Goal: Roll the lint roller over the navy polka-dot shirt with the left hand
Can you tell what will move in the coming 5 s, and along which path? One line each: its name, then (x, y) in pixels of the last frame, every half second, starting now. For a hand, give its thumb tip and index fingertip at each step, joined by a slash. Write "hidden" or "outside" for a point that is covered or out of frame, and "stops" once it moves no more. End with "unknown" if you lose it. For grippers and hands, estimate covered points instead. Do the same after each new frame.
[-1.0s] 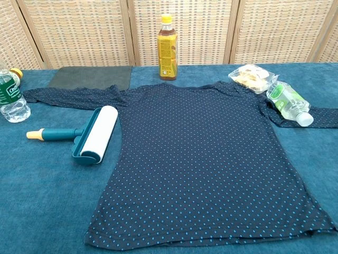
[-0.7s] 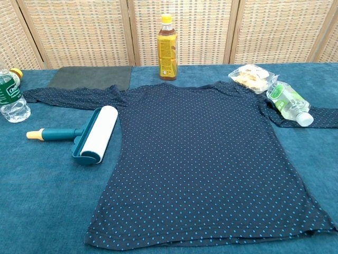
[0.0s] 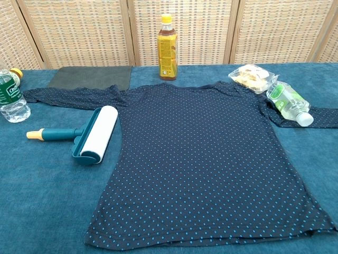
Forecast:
teal lint roller: (82, 135) (82, 135) (82, 135) (82, 135) (82, 135) (82, 135) (82, 135) (88, 116) (105, 108) (117, 120) (132, 128)
left robot hand: outside outside (7, 128)/(20, 103) (31, 130)/(42, 109) (46, 136)/(54, 117) (58, 143)/(64, 126) (63, 142)/(67, 129) (69, 121)/(72, 108) (85, 111)/(89, 99) (98, 120)/(102, 108) (112, 127)/(117, 115)

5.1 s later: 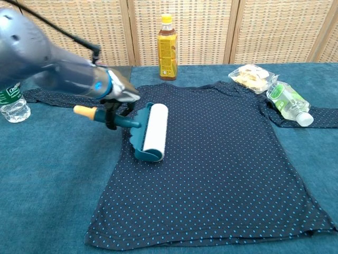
teal lint roller: (136, 129) (164, 138) (145, 136) (115, 132) (148, 135) (164, 140) (136, 137) (105, 122) (92, 111) (76, 128) (76, 128)
left robot hand: (116, 129)/(121, 116) (142, 141)/(148, 127) (123, 137)/(130, 123) (95, 132)/(101, 120) (126, 137)/(132, 123) (142, 144)/(147, 129) (114, 141)/(120, 126) (85, 127)/(89, 114) (74, 117)/(79, 101) (61, 127)/(89, 87) (46, 116)/(68, 60)

